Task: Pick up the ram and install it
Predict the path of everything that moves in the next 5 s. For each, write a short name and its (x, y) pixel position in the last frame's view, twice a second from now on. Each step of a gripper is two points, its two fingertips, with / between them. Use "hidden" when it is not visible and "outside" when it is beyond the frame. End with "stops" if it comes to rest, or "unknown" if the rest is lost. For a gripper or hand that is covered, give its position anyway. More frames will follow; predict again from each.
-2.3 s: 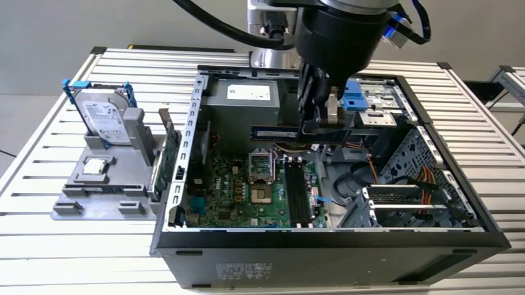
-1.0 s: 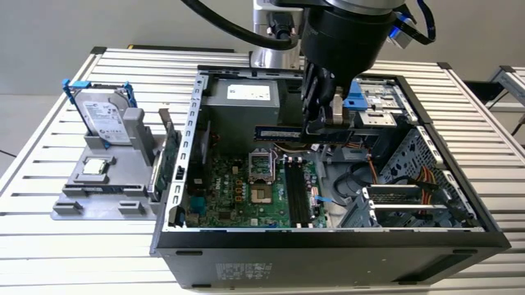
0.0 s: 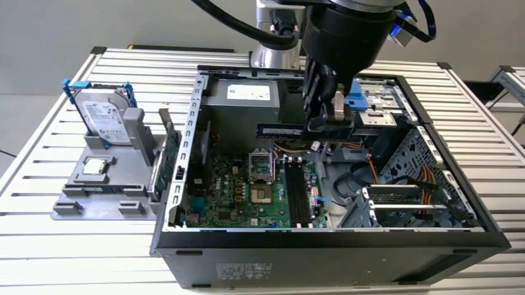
RAM stick: (305, 133) (306, 130) (307, 127) (307, 125) (307, 123) (308, 122) (309, 121) (311, 120) (312, 118) stops
gripper: (307, 136)/(307, 136) (310, 133)/(310, 133) (310, 131)/(310, 131) (309, 128)/(309, 128) (309, 126)/(309, 126) (310, 125)/(310, 125) (312, 124)/(312, 124) (314, 123)/(314, 123) (315, 121)/(315, 121) stops

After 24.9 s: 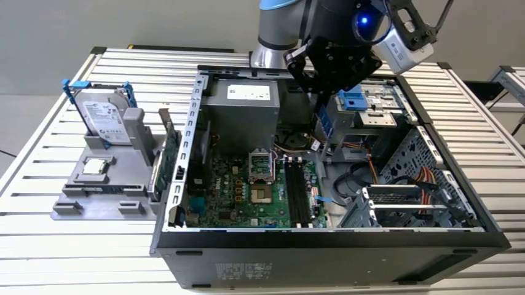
RAM stick: (317, 107) (317, 107) (317, 107) (317, 107) (317, 107) (317, 107) (317, 108) (317, 110) (319, 112) (320, 115) (322, 117)

